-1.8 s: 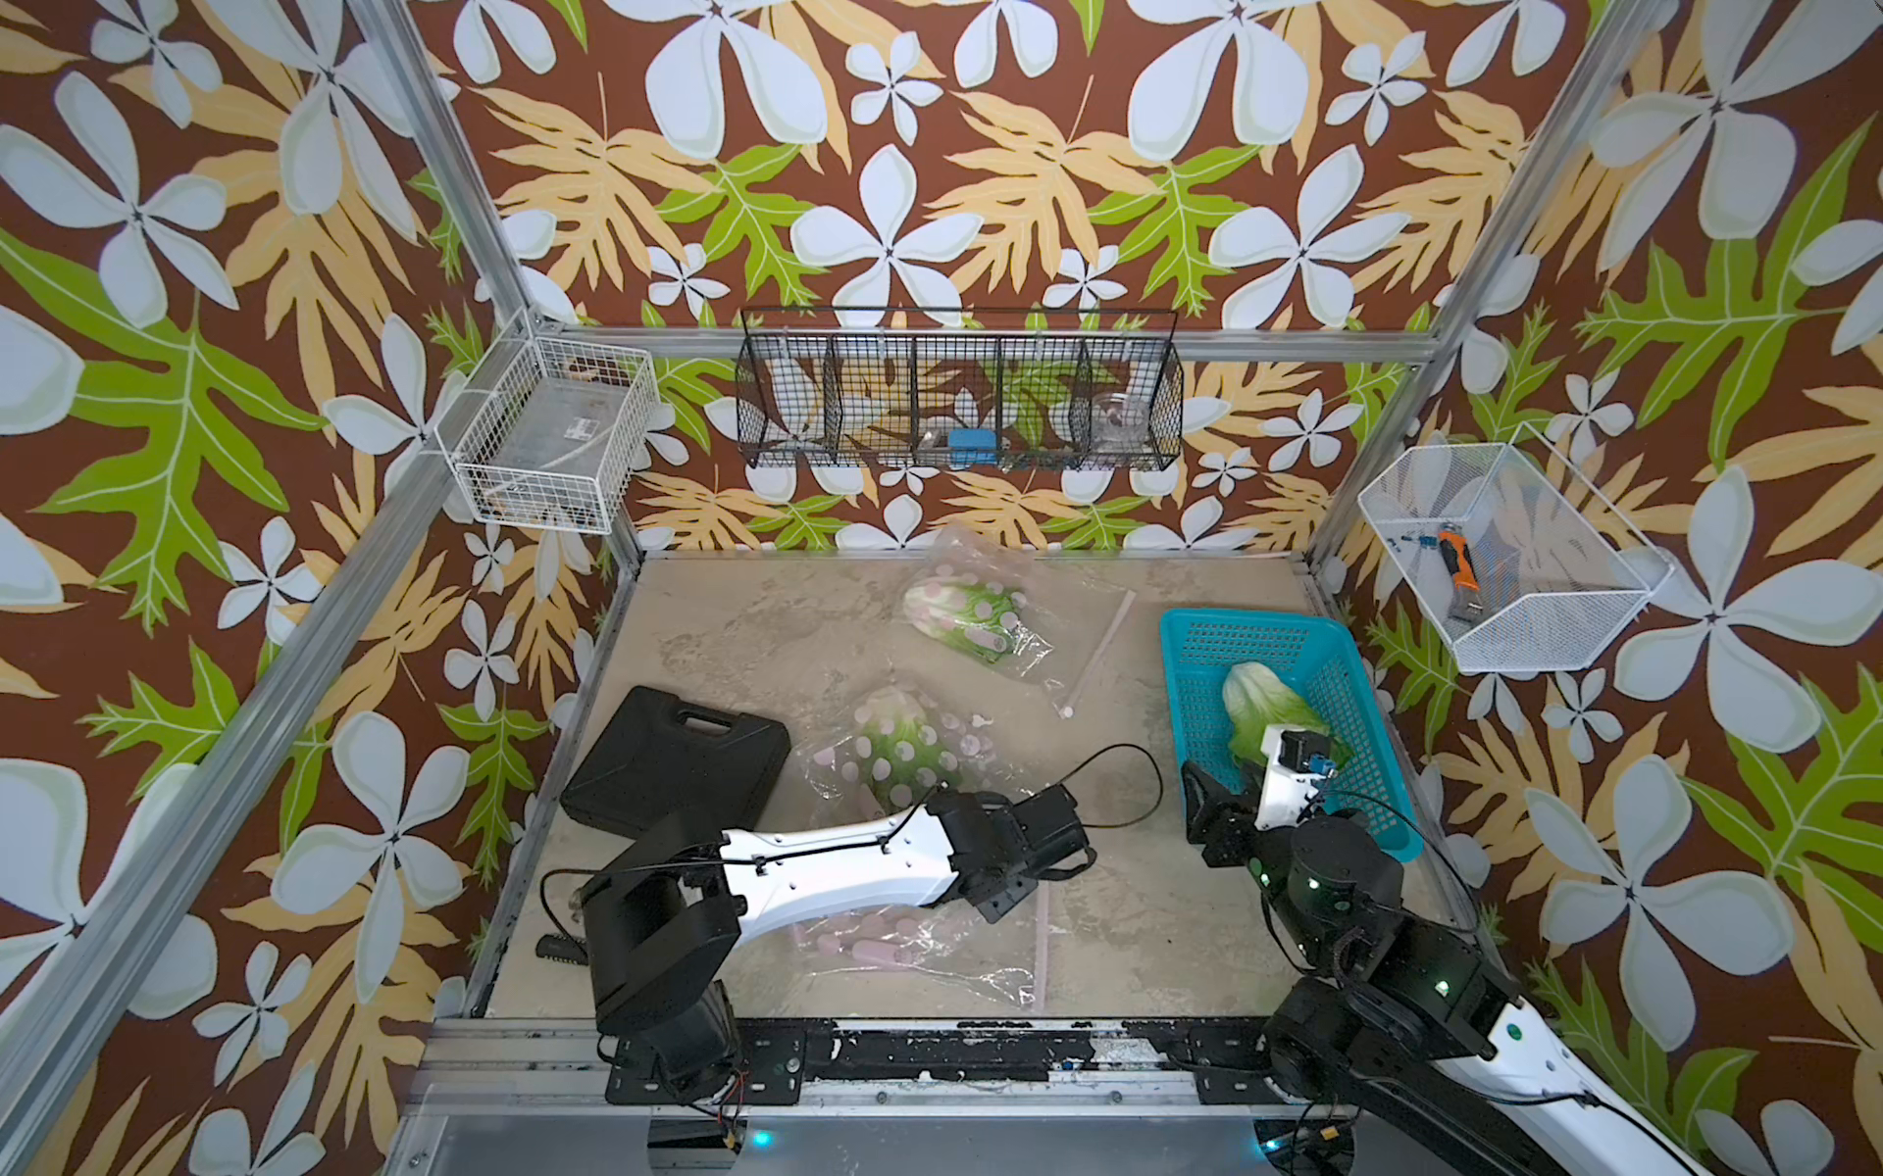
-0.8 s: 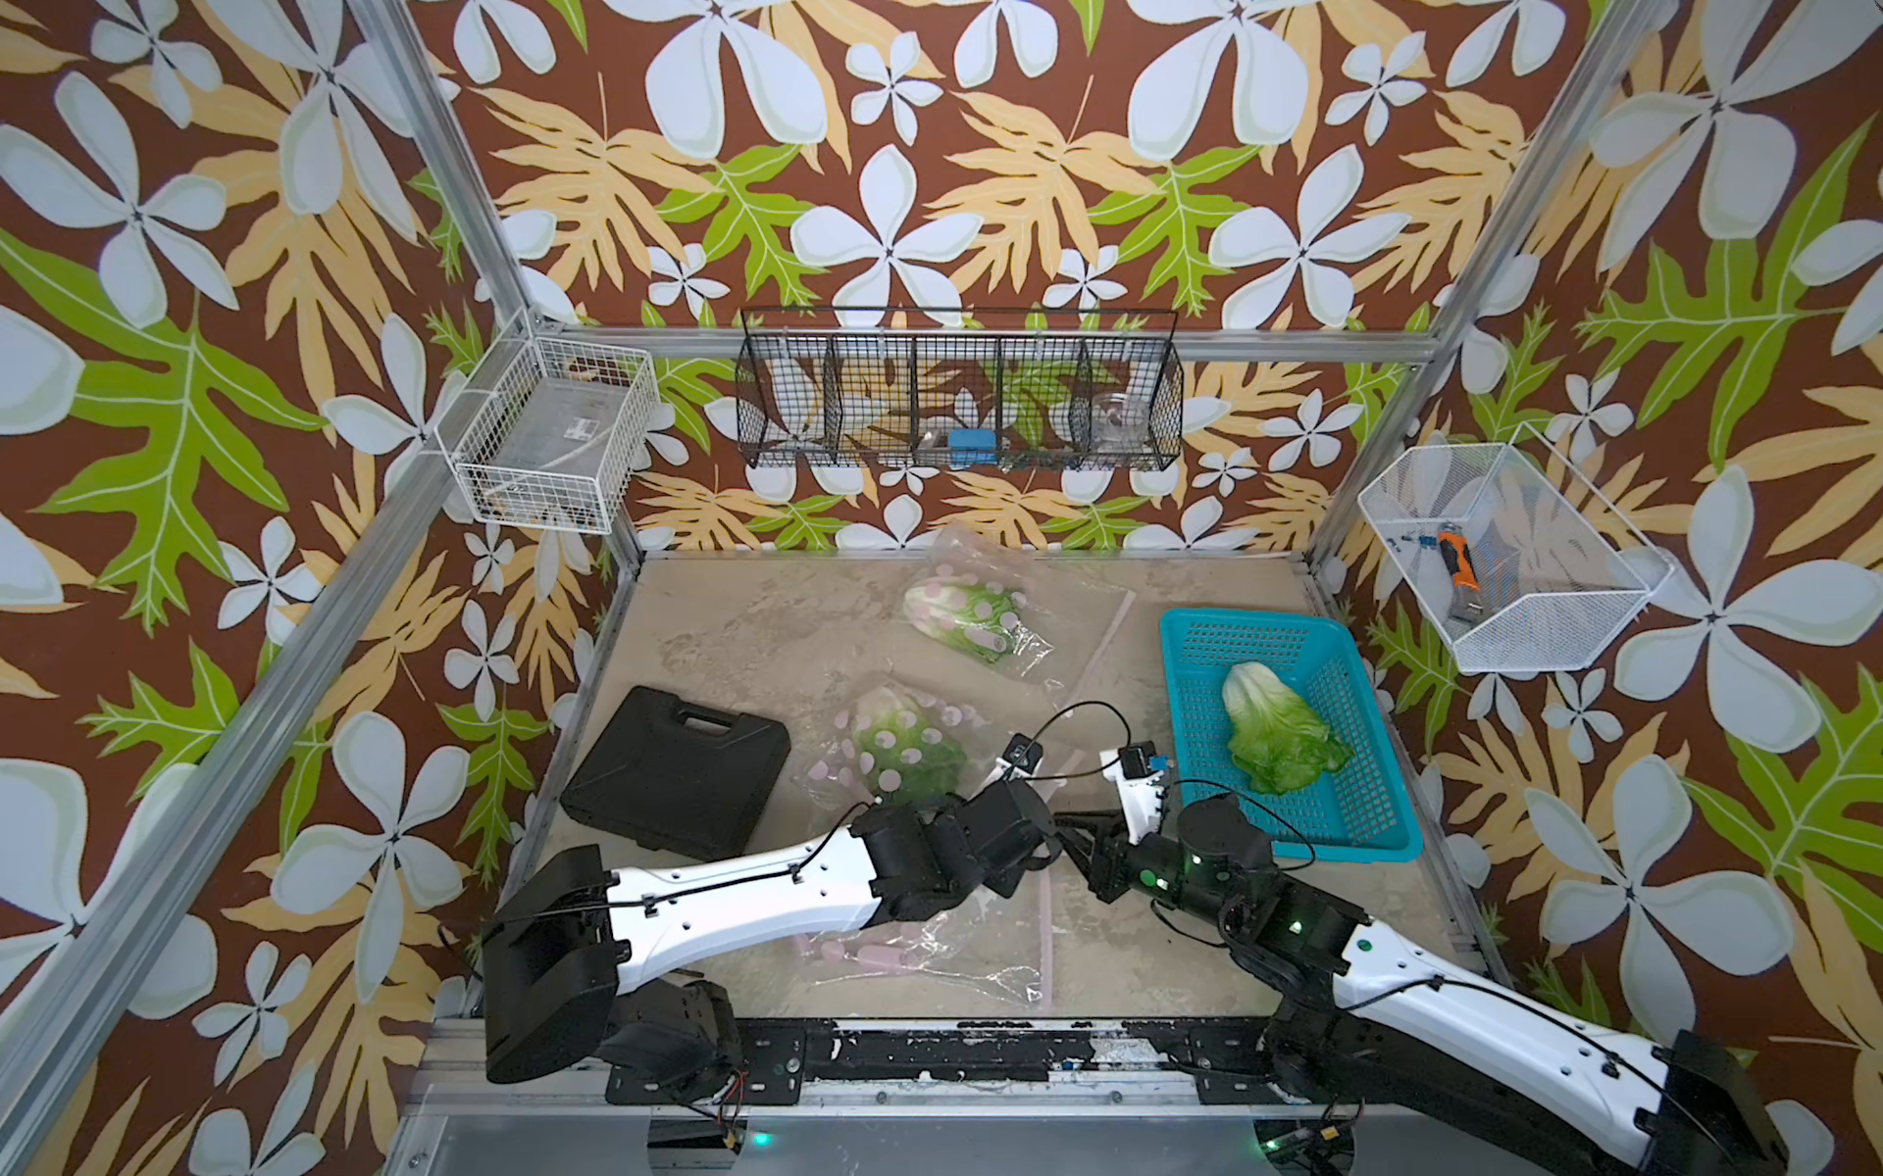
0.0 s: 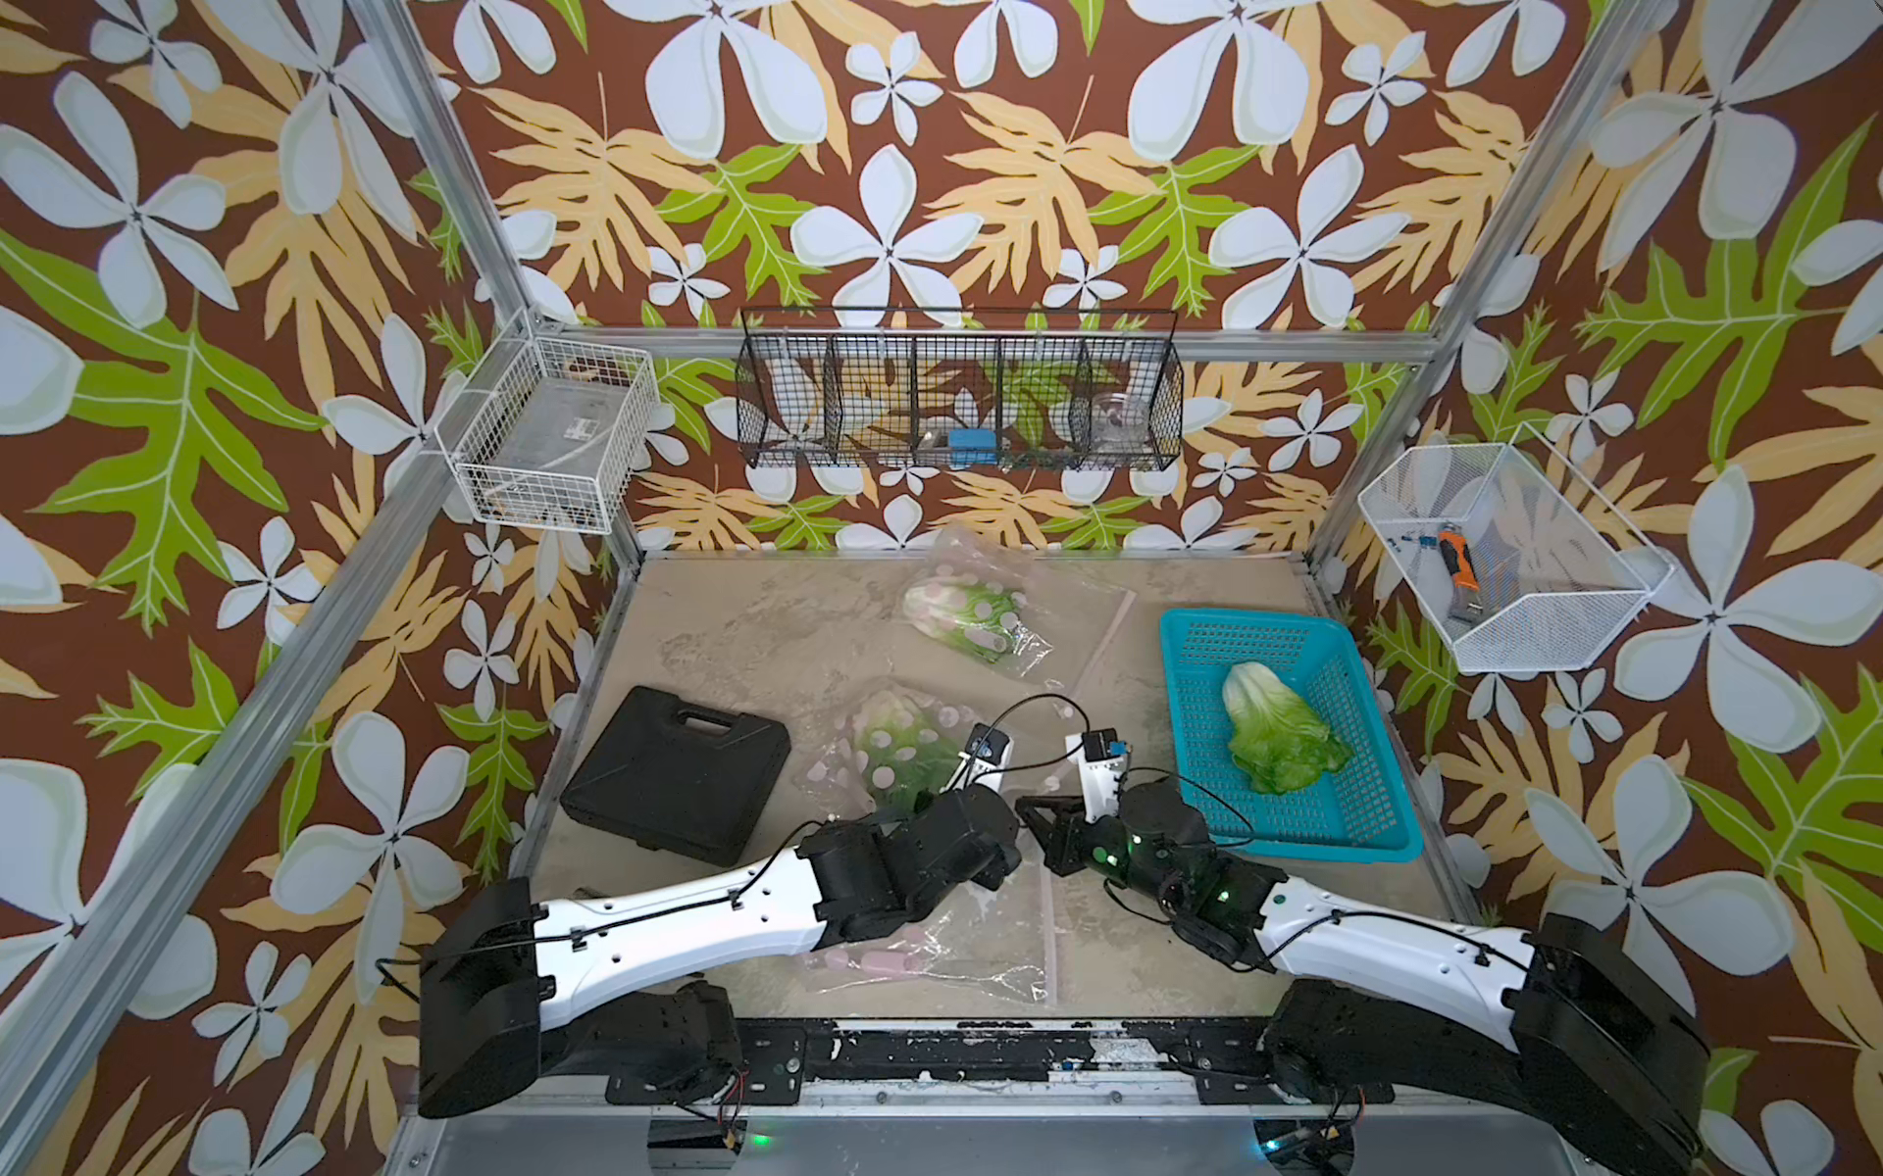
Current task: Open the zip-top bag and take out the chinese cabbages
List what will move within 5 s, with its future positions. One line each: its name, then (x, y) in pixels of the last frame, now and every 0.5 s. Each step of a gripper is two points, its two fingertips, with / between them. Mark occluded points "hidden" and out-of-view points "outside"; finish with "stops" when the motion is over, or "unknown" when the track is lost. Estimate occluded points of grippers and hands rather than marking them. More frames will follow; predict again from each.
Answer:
robot's left gripper: (995, 805)/(997, 806) (989, 802)/(991, 803) (992, 796)/(994, 797) (990, 798)/(992, 799) (986, 786)/(988, 787) (1001, 787)/(1003, 788) (938, 720)/(1019, 756) (837, 682)/(884, 681) (878, 711)/(888, 710) (883, 722)/(888, 721) (885, 728)/(890, 727)
robot's right gripper: (1017, 804)/(1023, 803) (1013, 788)/(1023, 785) (1029, 771)/(1057, 762) (1051, 748)/(1066, 741) (1008, 795)/(1013, 792) (994, 792)/(1006, 789) (978, 781)/(1006, 778) (961, 792)/(983, 787) (938, 799)/(960, 796) (918, 792)/(943, 795) (924, 782)/(941, 786)

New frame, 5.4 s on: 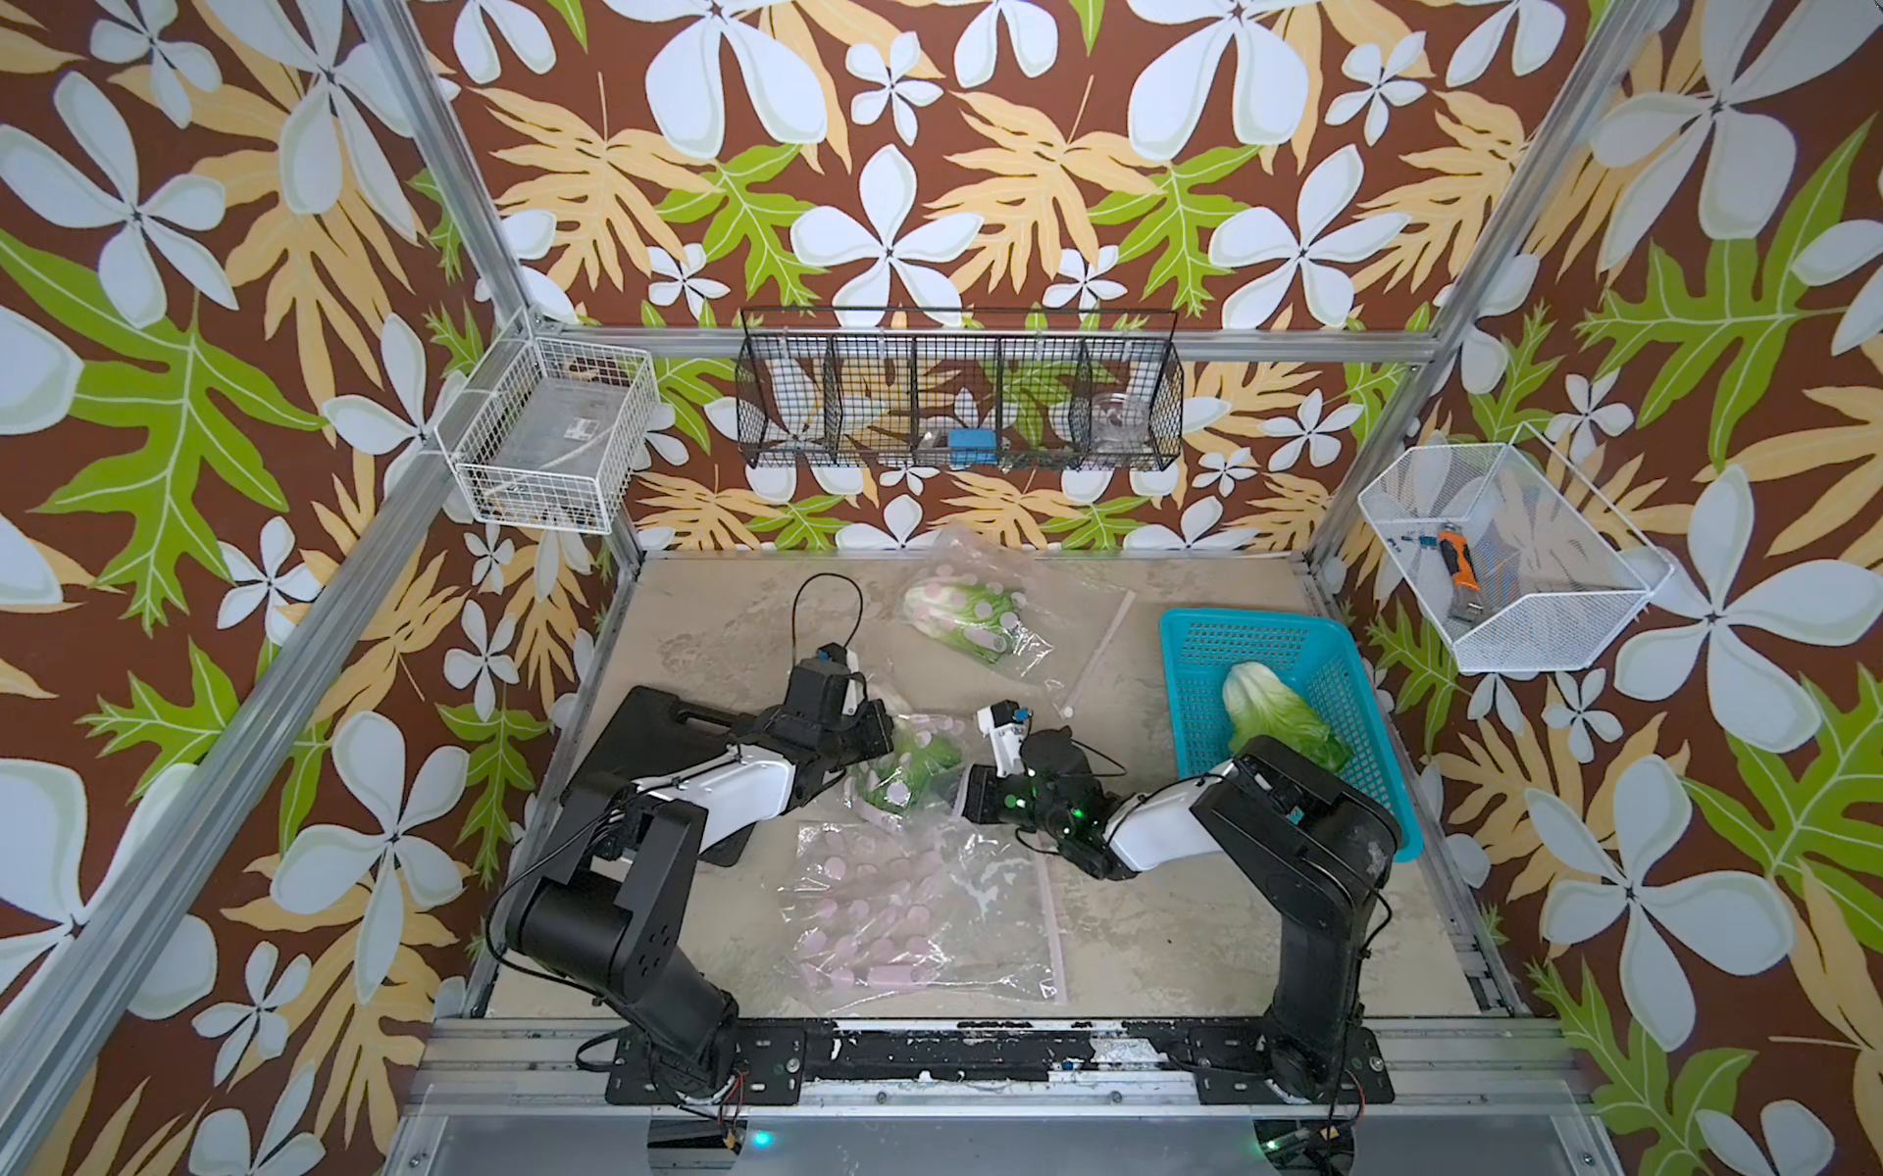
robot's left gripper: (888, 730)/(892, 729) (892, 730)/(896, 729) (894, 731)/(897, 730) (896, 734)/(900, 732) (892, 737)/(901, 735) (831, 734)/(871, 722) stops
robot's right gripper: (934, 781)/(946, 782) (918, 778)/(938, 779) (909, 780)/(925, 781) (905, 785)/(929, 789) (907, 790)/(929, 802) (904, 792)/(925, 802) (889, 776)/(909, 784) (892, 777)/(909, 789) (888, 778)/(905, 792) (889, 777)/(909, 778) (911, 788)/(932, 781)

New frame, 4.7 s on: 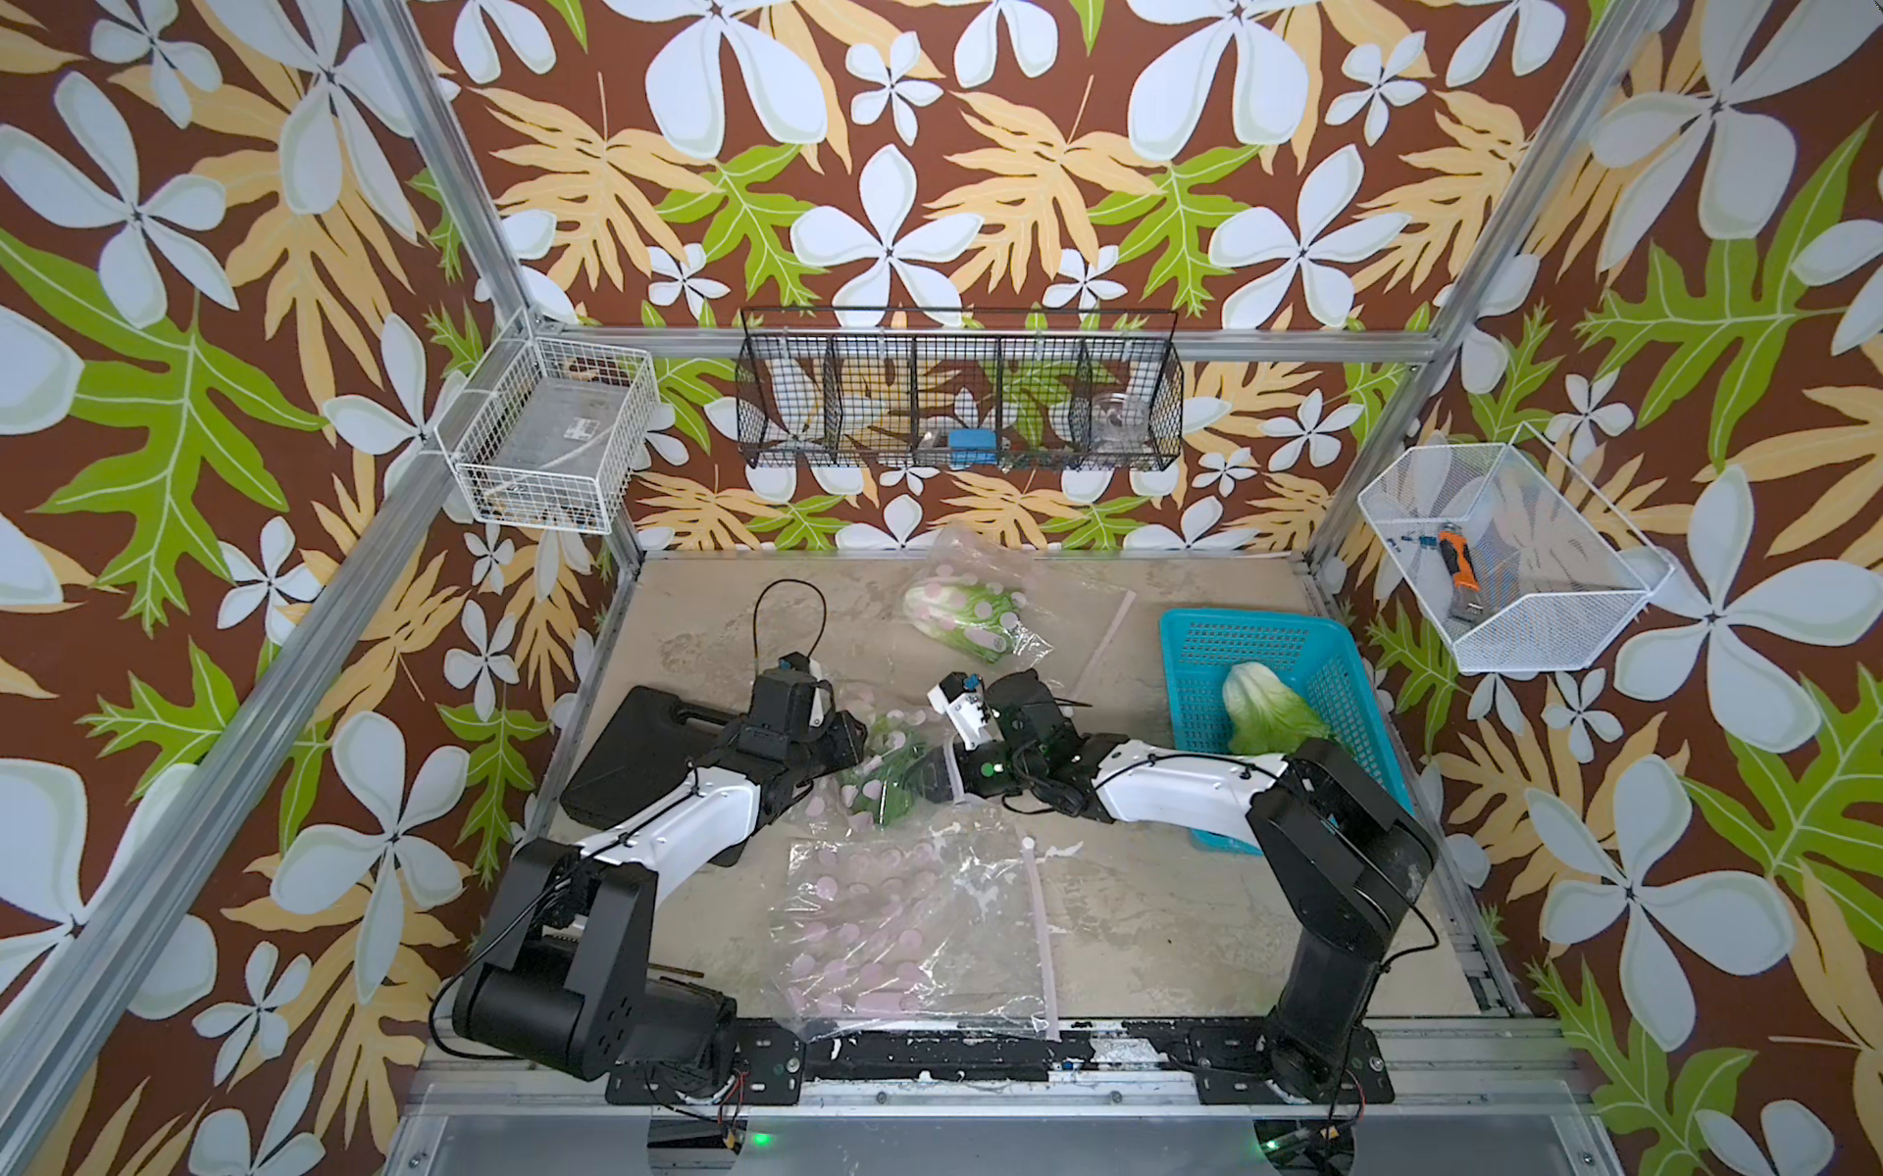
chinese cabbage: (889, 770) (891, 770) (891, 770) (894, 770) (894, 767) (891, 761) (889, 747) (918, 703) (941, 669) (949, 671) (953, 712)
clear zip-top bag with pink dots: (889, 770) (893, 770) (894, 770) (891, 770) (891, 770) (889, 764) (883, 756) (918, 720) (947, 680) (956, 668) (944, 681)
robot's left gripper: (843, 739)/(866, 732) (844, 741)/(866, 734) (846, 742)/(868, 734) (850, 742)/(871, 735) (854, 743)/(874, 735) (856, 744)/(875, 737) (855, 743)/(874, 736) (813, 737)/(875, 718) (857, 743)/(894, 716) (885, 721)/(891, 713) (876, 716)/(876, 716)
robot's right gripper: (901, 781)/(921, 778) (916, 784)/(940, 772) (910, 792)/(937, 781) (901, 793)/(924, 782) (896, 787)/(924, 785) (897, 769)/(920, 769) (878, 760)/(896, 760) (924, 723)/(926, 723) (963, 681)/(964, 682) (965, 687)/(965, 688) (969, 726)/(970, 725)

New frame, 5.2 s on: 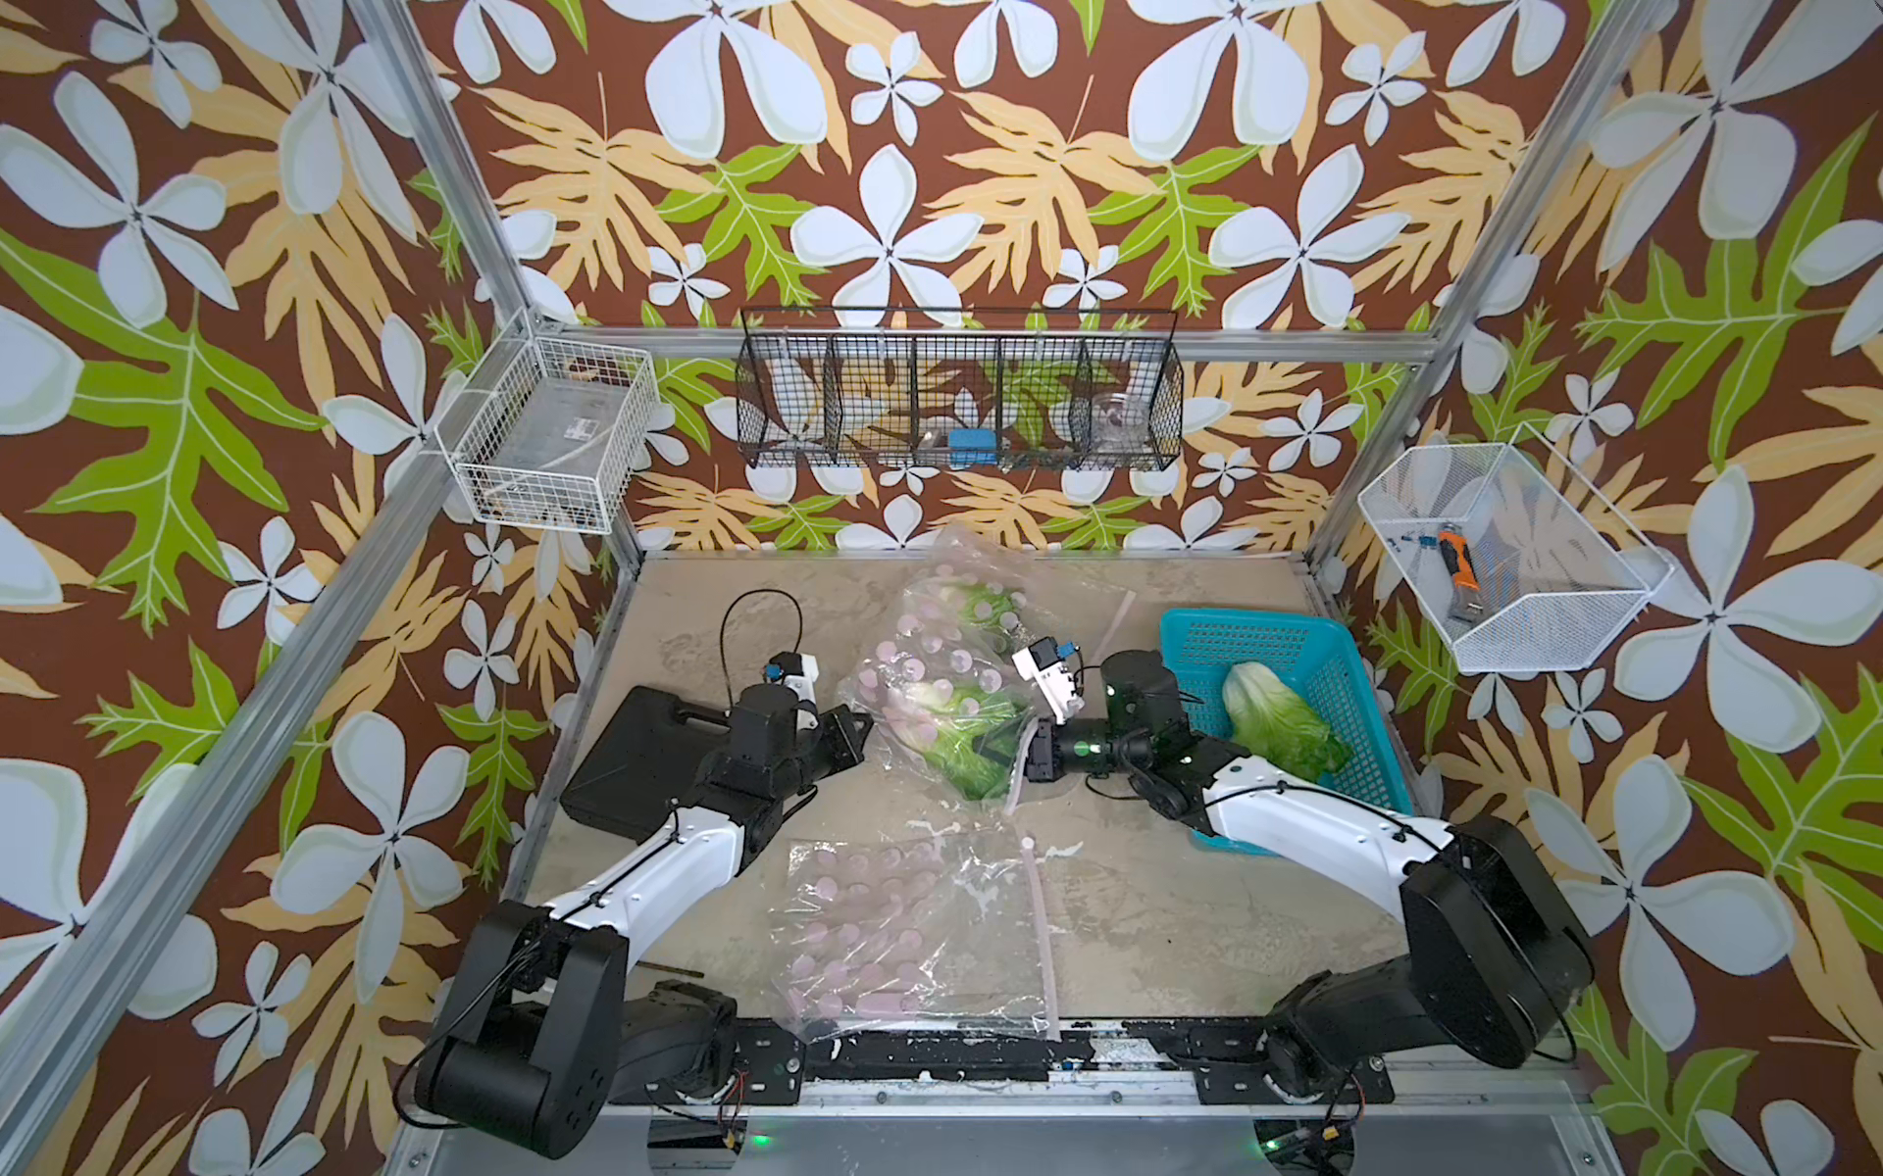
chinese cabbage: (956, 732) (961, 747) (973, 765) (1037, 745) (1132, 699) (1227, 653) (1209, 684) stops
clear zip-top bag with pink dots: (938, 688) (926, 703) (911, 707) (907, 715) (908, 727) (909, 738) (921, 756) stops
robot's left gripper: (866, 719)/(867, 718) (833, 722)/(835, 721) (793, 728)/(794, 727) (762, 733)/(763, 732) (757, 734)/(758, 733) (791, 748)/(795, 746) (745, 714)/(817, 691) (830, 709)/(898, 702) (897, 696)/(959, 681) (986, 686)/(1036, 659) (1042, 697)/(1083, 662)
robot's right gripper: (975, 745)/(976, 744) (990, 760)/(992, 759) (1007, 792)/(1009, 791) (1046, 795)/(1049, 794) (1147, 678)/(1152, 678) (1217, 663)/(1221, 664) (1188, 693)/(1192, 694) (1193, 710)/(1197, 712) (1180, 706)/(1227, 721) (1173, 713)/(1233, 728) (1191, 696)/(1243, 706)

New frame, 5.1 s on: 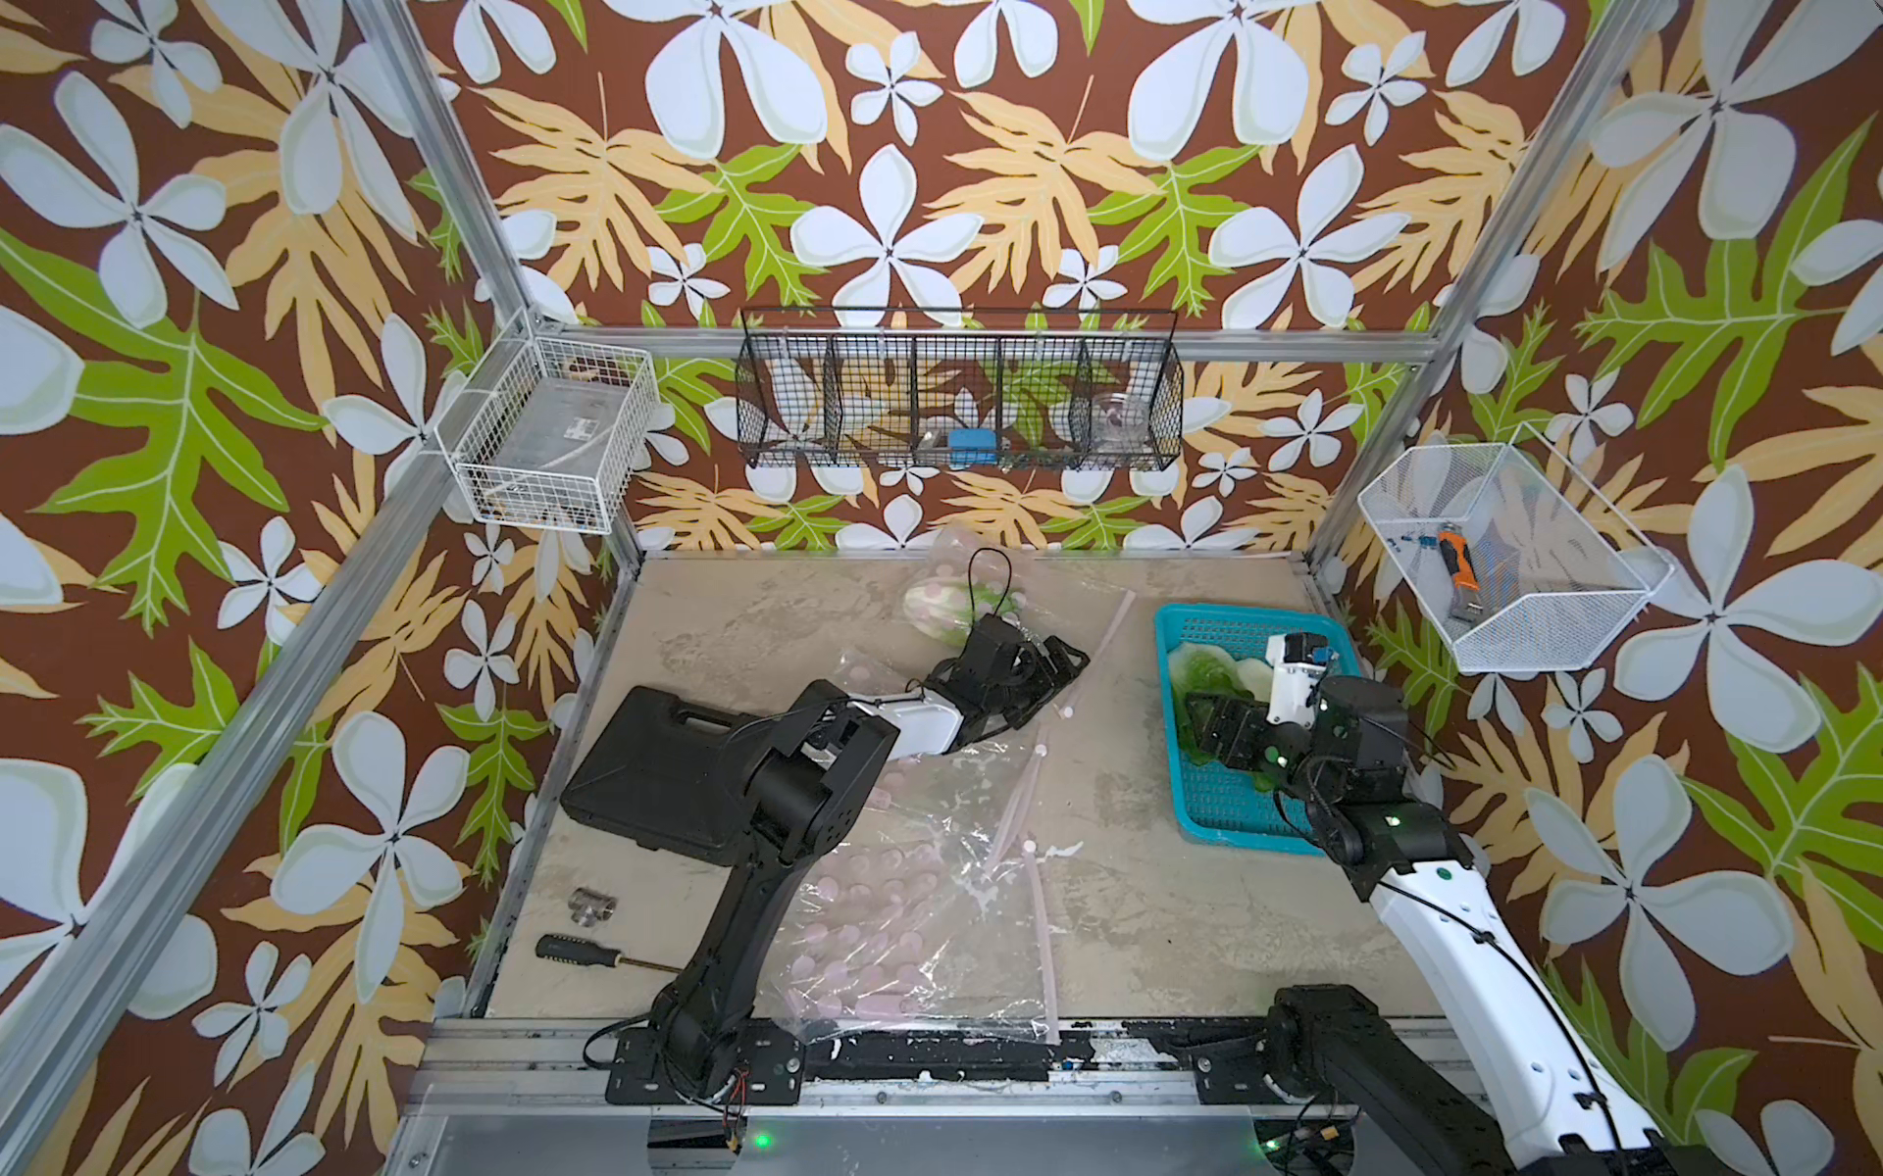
chinese cabbage: (962, 617) (956, 612) (947, 609) (945, 630) (943, 652) (941, 670) (942, 680) (944, 688) (947, 694) stops
clear zip-top bag with pink dots: (921, 761) (921, 761) (921, 764) (919, 772) (916, 780) (914, 790) (911, 803) (907, 815) (906, 821) (906, 827) (903, 841)
clear zip-top bag with pink dots: (1000, 623) (992, 612) (983, 600) (975, 628) (967, 656) (962, 679) (963, 691) (964, 701) (963, 710) (956, 716) (956, 723)
clear zip-top bag with pink dots: (915, 932) (915, 932) (915, 932) (915, 934) (915, 937) (915, 941) (916, 947) (917, 953) (918, 955) (917, 959) (915, 973)
robot's left gripper: (1049, 694)/(1088, 659) (1070, 664)/(1078, 658) (1039, 643)/(1041, 643) (971, 704)/(973, 704) (933, 721)/(934, 720) (923, 731)/(924, 731) (920, 743)/(921, 743) (919, 752)/(921, 752) (804, 683)/(877, 705) (890, 741)/(920, 798) (912, 759)/(929, 798)
robot's right gripper: (1187, 698)/(1239, 707) (1180, 697)/(1227, 702) (1122, 708)/(1168, 692) (1016, 753)/(1057, 689) (981, 788)/(1026, 716) (954, 787)/(982, 726) (953, 767)/(968, 731) (959, 748)/(960, 744) (973, 760)/(974, 758) stops

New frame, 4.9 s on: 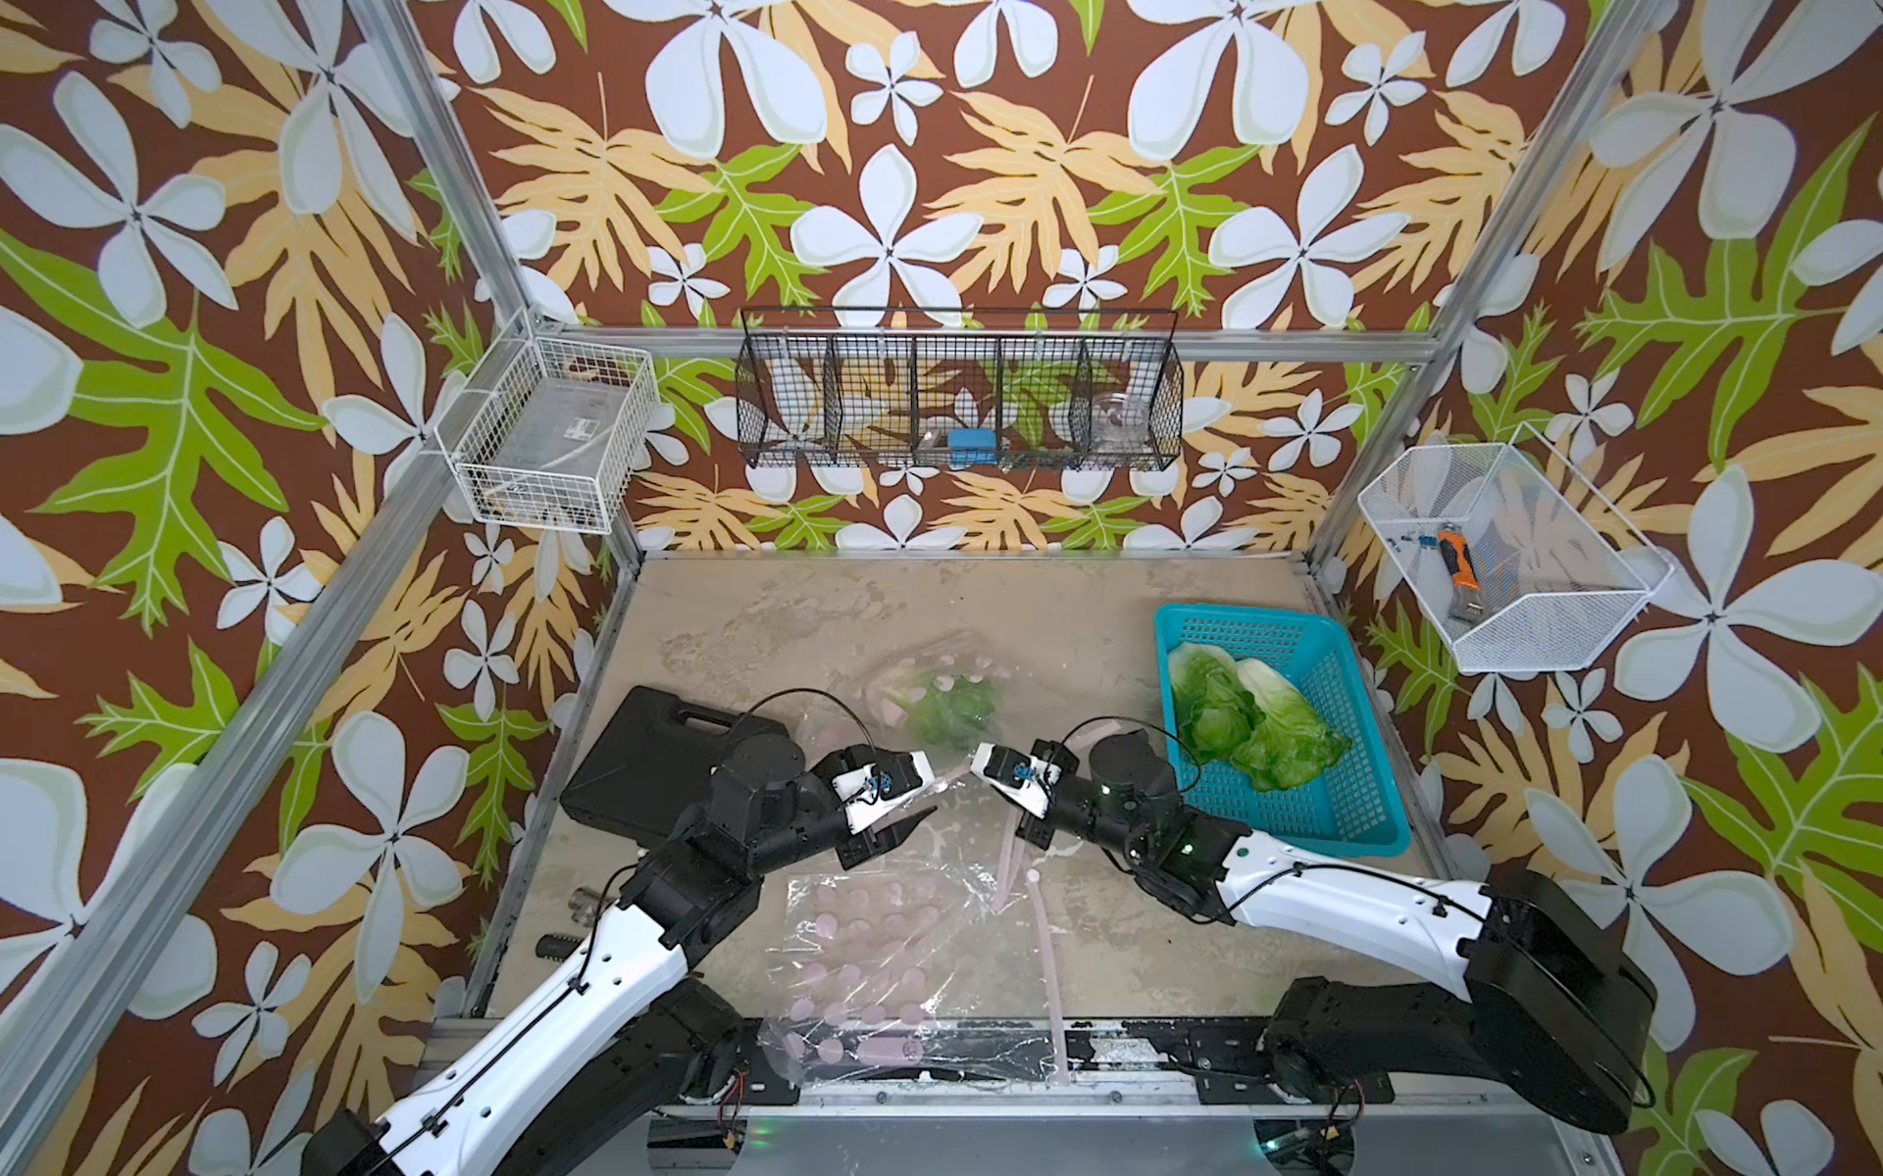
robot's left gripper: (912, 758)/(933, 807) (920, 756)/(933, 788) (928, 767)/(929, 769) (930, 770)/(931, 772) (931, 776)/(932, 778) (930, 777)/(931, 779) (928, 775)/(929, 778) (927, 775)/(928, 777) (918, 774)/(919, 777) (910, 765)/(922, 790) (932, 772)/(944, 806)
robot's right gripper: (971, 770)/(972, 768) (970, 769)/(971, 767) (969, 769)/(970, 767) (964, 798)/(979, 750) (935, 795)/(943, 762) (936, 786)/(938, 775) (933, 793)/(937, 773) (934, 782)/(935, 779) (946, 787)/(948, 781) (964, 783)/(966, 777) (964, 787)/(965, 781)

